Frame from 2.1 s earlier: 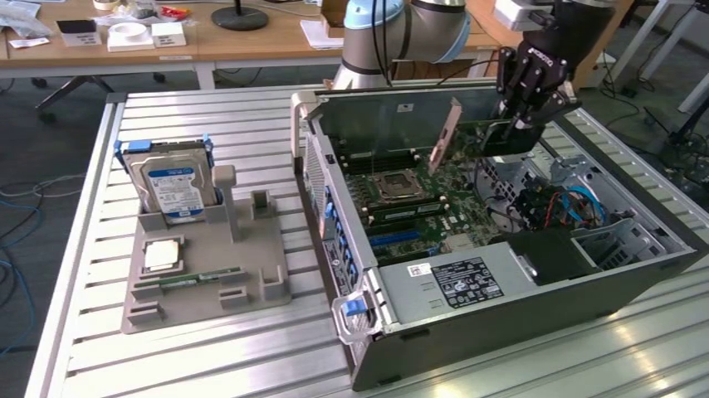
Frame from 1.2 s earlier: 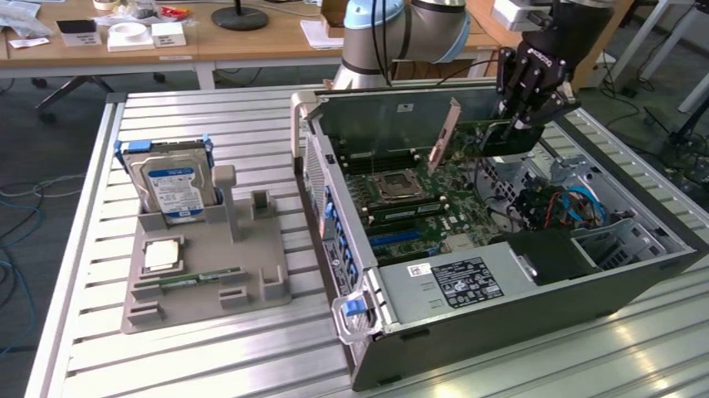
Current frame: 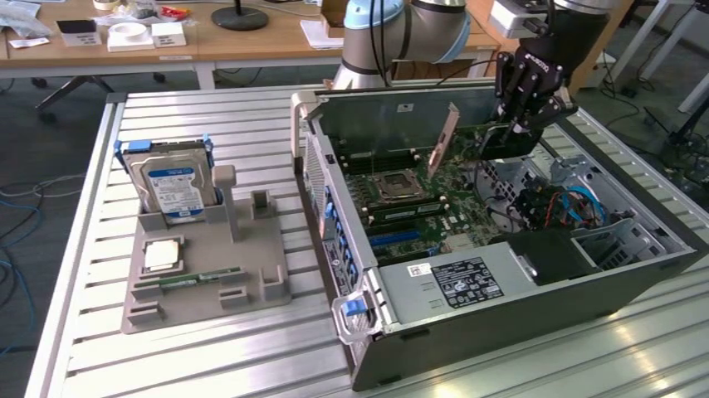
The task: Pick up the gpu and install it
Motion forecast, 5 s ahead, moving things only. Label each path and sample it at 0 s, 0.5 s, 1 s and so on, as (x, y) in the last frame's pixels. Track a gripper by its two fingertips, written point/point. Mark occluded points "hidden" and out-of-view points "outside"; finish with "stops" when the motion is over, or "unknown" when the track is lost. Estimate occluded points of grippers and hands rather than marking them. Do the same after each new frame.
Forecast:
graphics card with metal bracket: (485, 140) (483, 143) (481, 145) (479, 147) (477, 150) (474, 151) (471, 152) stops
gripper: (501, 133)/(507, 140) (501, 133)/(507, 141) (500, 135)/(506, 143) (497, 138)/(503, 146) (492, 142)/(498, 150) (486, 144)/(492, 152) stops

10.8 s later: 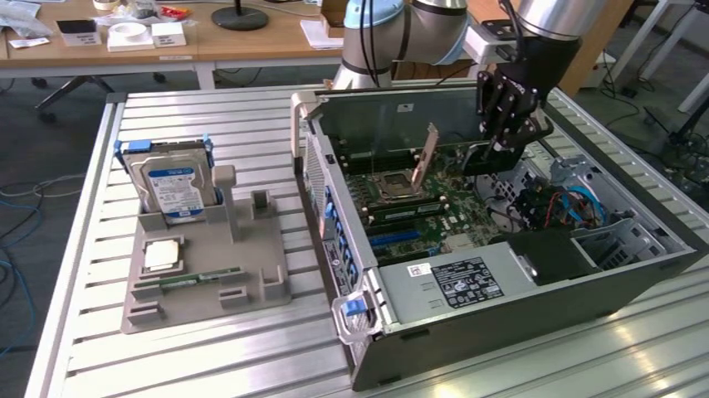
graphics card with metal bracket: (468, 158) (465, 159) (464, 160) (462, 160) (461, 161) (460, 163) (459, 163) (458, 164) (458, 166) stops
gripper: (483, 150)/(489, 158) (482, 150)/(488, 158) (478, 151)/(484, 159) (477, 152)/(483, 160) (476, 153)/(482, 161) (475, 154)/(481, 162) (474, 155)/(480, 163) (474, 155)/(480, 163) (473, 157)/(479, 165) (471, 159)/(477, 168) (469, 162)/(475, 170)

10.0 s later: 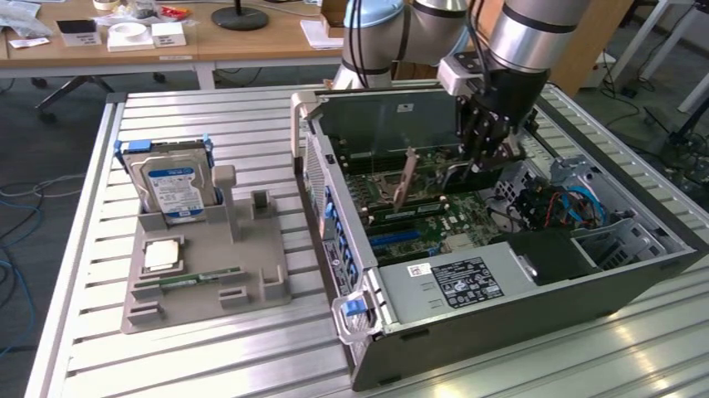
graphics card with metal bracket: (448, 179) (445, 180) (442, 183) (438, 186) (436, 189) (434, 192) (433, 194) (430, 197) (425, 200) (421, 204) (417, 206)
gripper: (463, 170)/(468, 178) (461, 171)/(466, 179) (458, 173)/(463, 182) (454, 177)/(459, 185) (450, 180)/(456, 188) (450, 182)/(455, 190) (449, 185)/(454, 193) (445, 187)/(450, 196) (440, 191)/(445, 199) (435, 193)/(439, 202) (431, 196)/(436, 204)

